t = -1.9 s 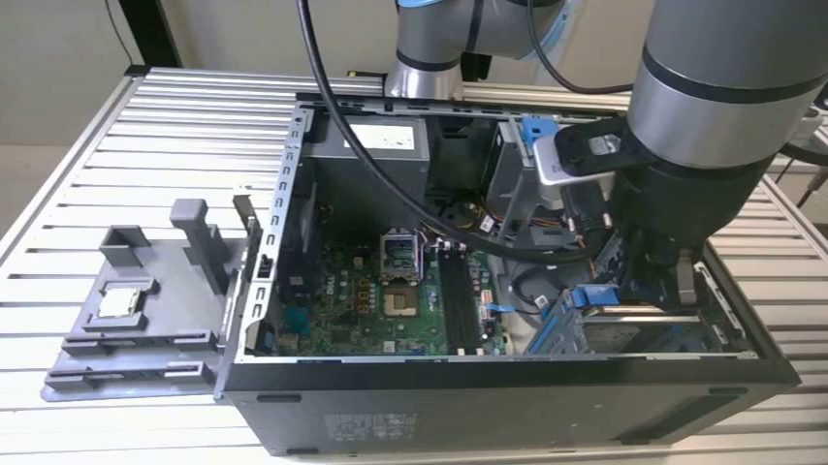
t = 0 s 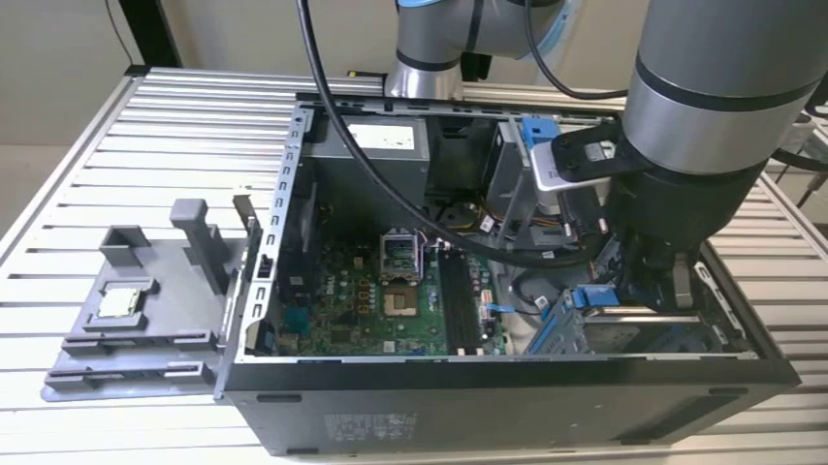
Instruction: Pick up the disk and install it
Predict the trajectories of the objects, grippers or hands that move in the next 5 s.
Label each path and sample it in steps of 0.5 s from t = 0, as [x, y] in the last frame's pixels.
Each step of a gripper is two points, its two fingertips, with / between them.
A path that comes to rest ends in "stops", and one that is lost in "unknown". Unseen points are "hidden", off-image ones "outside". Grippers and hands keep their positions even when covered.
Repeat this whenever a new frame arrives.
gripper: [636, 293]/[636, 293] [635, 295]/[635, 295] [635, 295]/[635, 295] [625, 244]/[657, 329] [631, 233]/[665, 319] [636, 225]/[671, 312] [649, 274]/[649, 274] [647, 279]/[647, 279] [644, 286]/[644, 286] stops

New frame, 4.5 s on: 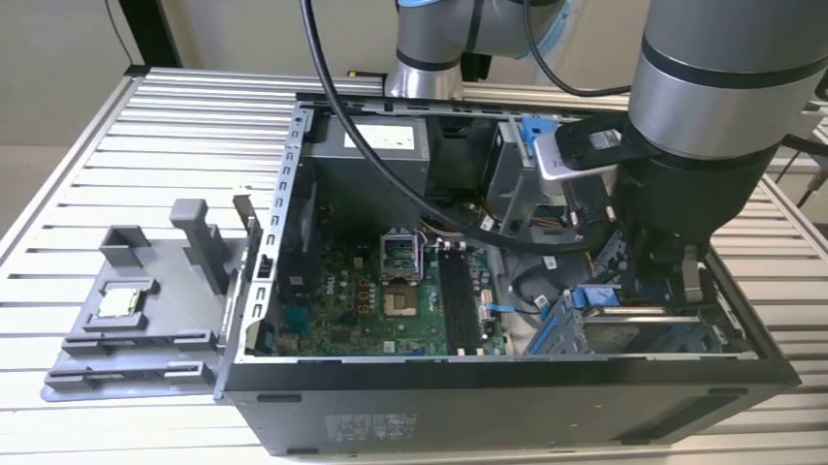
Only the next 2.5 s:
gripper: [642, 293]/[642, 293] [645, 289]/[645, 289] [656, 273]/[656, 273] [664, 263]/[664, 263] [674, 250]/[674, 250] [677, 247]/[677, 247]

